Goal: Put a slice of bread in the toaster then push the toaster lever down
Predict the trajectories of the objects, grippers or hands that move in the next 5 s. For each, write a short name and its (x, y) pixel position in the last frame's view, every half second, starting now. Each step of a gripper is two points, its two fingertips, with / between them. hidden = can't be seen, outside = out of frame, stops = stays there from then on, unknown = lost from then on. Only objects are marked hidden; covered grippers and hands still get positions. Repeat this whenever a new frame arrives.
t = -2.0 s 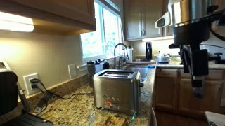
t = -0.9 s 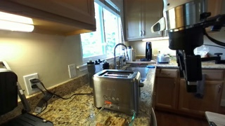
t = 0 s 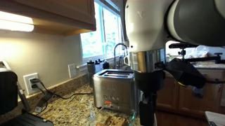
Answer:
slice of bread: (110, 124) (110, 124) (110, 124) (110, 124) (110, 124) (110, 124) (110, 124) (110, 124) (109, 125) (108, 123) (105, 112)
gripper: (153, 110)/outside (152, 109)/outside (147, 109)/outside (132, 108)/(124, 125) (122, 110)/outside (113, 113)/outside (114, 120)/outside (108, 124)/outside (106, 125)/outside (107, 121)/(105, 123) (104, 107)/(102, 108)

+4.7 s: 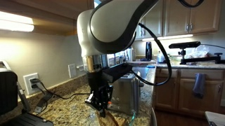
slice of bread: (107, 121) (104, 105) (104, 89) (103, 73) (108, 68) (113, 65) (115, 66) (113, 68) hidden hidden hidden
gripper: (105, 114)/(104, 116) (103, 98)/(101, 100) (103, 81)/(101, 82) (102, 68)/(101, 68) (107, 60)/(105, 61) (113, 59)/(111, 60) (114, 62)/(113, 62) (112, 63)/(111, 64) (114, 63)/(110, 65) (117, 59)/(110, 62) (117, 59)/(111, 62)

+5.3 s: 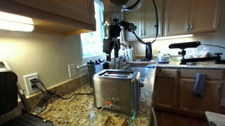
gripper: (116, 58)/(109, 61) (118, 47)/(111, 49) (125, 40)/(118, 41) (133, 45)/(126, 46) (137, 55)/(131, 58) (137, 57)/(131, 60) (137, 57)/(131, 60) (139, 56)/(133, 59) (144, 56)/(138, 59) (148, 58)/(142, 61) (147, 62)/(142, 65)

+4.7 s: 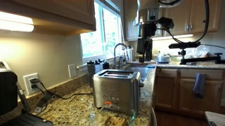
black toaster lever: (141, 85) (141, 85) (141, 85) (141, 85) (141, 85) (141, 85) (141, 86) (141, 89) (141, 94) (139, 95) (139, 94)
gripper: (147, 59)/(142, 62) (146, 64)/(141, 68) (144, 69)/(142, 71) (143, 74)/(143, 74) (143, 76)/(143, 76) (144, 81)/(144, 82) (142, 84)/(141, 84) (142, 88)/(141, 88) (143, 93)/(143, 93) (142, 94)/(141, 94) (141, 92)/(140, 92)

